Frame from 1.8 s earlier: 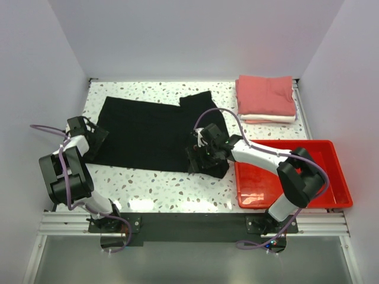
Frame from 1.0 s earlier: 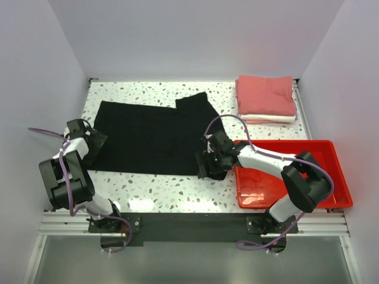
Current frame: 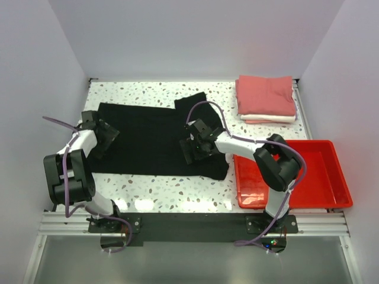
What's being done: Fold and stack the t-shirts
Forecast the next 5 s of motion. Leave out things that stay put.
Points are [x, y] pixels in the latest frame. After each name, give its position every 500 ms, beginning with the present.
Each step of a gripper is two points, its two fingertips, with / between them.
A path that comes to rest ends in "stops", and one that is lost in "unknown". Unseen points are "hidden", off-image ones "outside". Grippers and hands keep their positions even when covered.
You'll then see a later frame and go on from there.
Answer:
black t-shirt: [157, 139] [160, 146] [159, 151] stops
robot's left gripper: [106, 154]/[117, 138] [104, 169]/[113, 151] [101, 182]/[108, 163] [88, 136]/[99, 118] [89, 119]/[98, 109] [89, 121]/[95, 116] [91, 122]/[95, 118] [91, 124]/[94, 121] [92, 124]/[92, 124] [94, 126]/[94, 126] [94, 126]/[94, 126]
robot's right gripper: [188, 162]/[205, 155] [192, 171]/[209, 163] [195, 171]/[212, 163] [194, 143]/[212, 137] [205, 141]/[224, 137] [206, 140]/[225, 137] [206, 141]/[224, 138] [206, 141]/[224, 138] [202, 134]/[220, 131] [186, 101]/[204, 100] [187, 100]/[202, 99]

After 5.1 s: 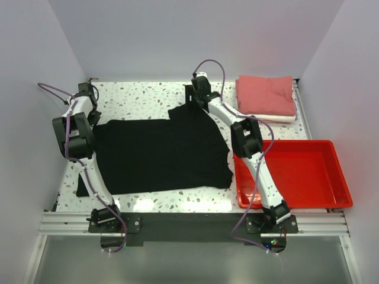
black t-shirt: [158, 153] [158, 153] [158, 152] [159, 150] [159, 151] [159, 156] [158, 161] [158, 163] stops
robot's left gripper: [94, 126]/[94, 126] [94, 126]/[94, 126] [95, 118]/[95, 118] [97, 127]/[97, 127] [95, 135]/[95, 135] [90, 145]/[90, 145] [84, 152]/[84, 152] [85, 160]/[85, 160] [83, 169]/[87, 158] [88, 157]/[96, 138] [108, 161]/[120, 146]
robot's right gripper: [189, 101]/[202, 101] [197, 101]/[197, 101] [197, 96]/[197, 96] [198, 93]/[198, 93] [200, 110]/[201, 109] [210, 121]/[210, 121] [214, 134]/[214, 134] [211, 146]/[211, 146] [212, 159]/[214, 158] [197, 159]/[212, 149] [184, 158]/[199, 151]

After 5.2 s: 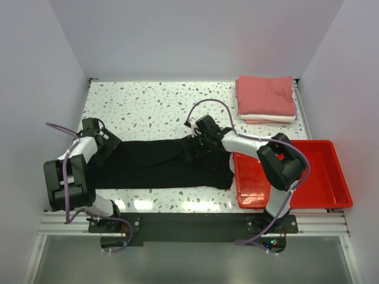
black t-shirt: [158, 164] [158, 164] [158, 164] [158, 164] [158, 163] [158, 154] [160, 149] [173, 152] [183, 154] stops
robot's left gripper: [107, 161]/[120, 146] [107, 160]/[119, 145] [106, 161]/[119, 145] [106, 161]/[119, 146] [114, 161]/[129, 148] [120, 164]/[137, 153] [135, 166]/[153, 158] [169, 167]/[188, 161] [184, 182]/[204, 178] [166, 173]/[188, 169] [147, 205]/[162, 202]
robot's right gripper: [184, 160]/[198, 153] [181, 169]/[193, 162] [178, 183]/[189, 171] [189, 171]/[206, 165] [193, 168]/[211, 168] [190, 139]/[207, 142] [182, 115]/[198, 116] [178, 104]/[193, 105] [178, 101]/[192, 102] [183, 98]/[199, 97] [193, 126]/[210, 124]

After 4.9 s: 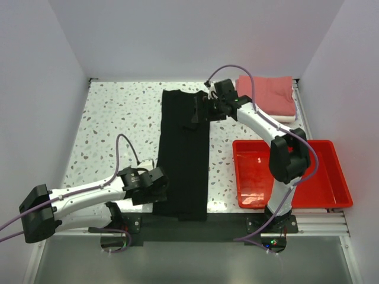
black t-shirt: [184, 154] [184, 154] [184, 154] [184, 154] [184, 154] [184, 154] [184, 147] [184, 140] [185, 133] [185, 131] [185, 129]
robot's left gripper: [145, 202]/[163, 199] [151, 209]/[159, 207] [156, 210]/[156, 210] [157, 210]/[157, 210] [158, 210]/[158, 210] [158, 210]/[158, 210] [159, 209]/[159, 209] [166, 174]/[166, 174] [166, 144]/[166, 144] [168, 135]/[168, 135] [165, 133]/[165, 133]
robot's right gripper: [193, 121]/[209, 119] [196, 134]/[213, 132] [196, 150]/[214, 144] [202, 201]/[217, 190] [204, 220]/[214, 212] [205, 218]/[208, 216] [205, 212]/[205, 212] [203, 179]/[203, 179] [201, 145]/[201, 145] [203, 134]/[203, 134] [204, 132]/[204, 132]

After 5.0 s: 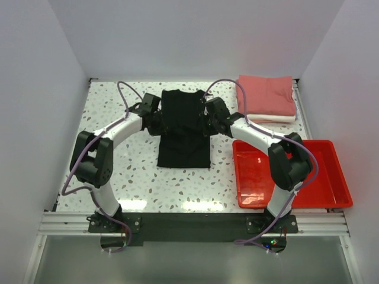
robot's left gripper: [165, 133]/[165, 133] [164, 132]/[164, 132] [162, 132]/[168, 129] [150, 132]/[168, 125] [136, 161]/[155, 152] [134, 168]/[152, 159] [139, 168]/[156, 159] [154, 164]/[162, 161] [161, 160]/[161, 160] [156, 165]/[156, 165] [154, 168]/[154, 168]
robot's right gripper: [204, 132]/[204, 132] [206, 131]/[206, 131] [205, 131]/[208, 131] [196, 130]/[213, 126] [166, 145]/[179, 138] [155, 131]/[169, 127] [166, 121]/[182, 118] [195, 129]/[213, 127] [196, 138]/[213, 135] [194, 162]/[208, 156] [200, 172]/[206, 169]

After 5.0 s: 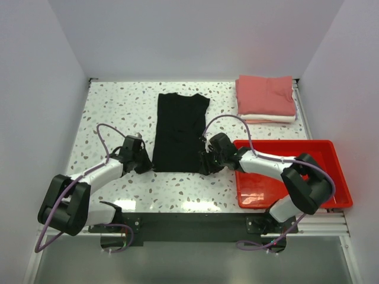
black t-shirt: [180, 133] [179, 134] [182, 149] [181, 161] [180, 163] [179, 163] [179, 162] [181, 158] stops
robot's left gripper: [154, 168]/[154, 168] [153, 168]/[153, 168] [146, 176]/[147, 176] [138, 164]/[138, 164] [136, 159]/[136, 159] [146, 144]/[146, 144] [155, 135]/[156, 135] [161, 130]/[161, 130] [160, 132]/[165, 129] [153, 132]/[170, 124] [161, 153]/[178, 146]
robot's right gripper: [200, 172]/[206, 169] [200, 172]/[200, 172] [199, 186]/[199, 186] [198, 194]/[198, 194] [197, 194]/[197, 194] [202, 175]/[202, 175] [206, 163]/[206, 163] [207, 156]/[207, 156] [205, 150]/[211, 151] [199, 143]/[212, 144] [186, 167]/[197, 167]

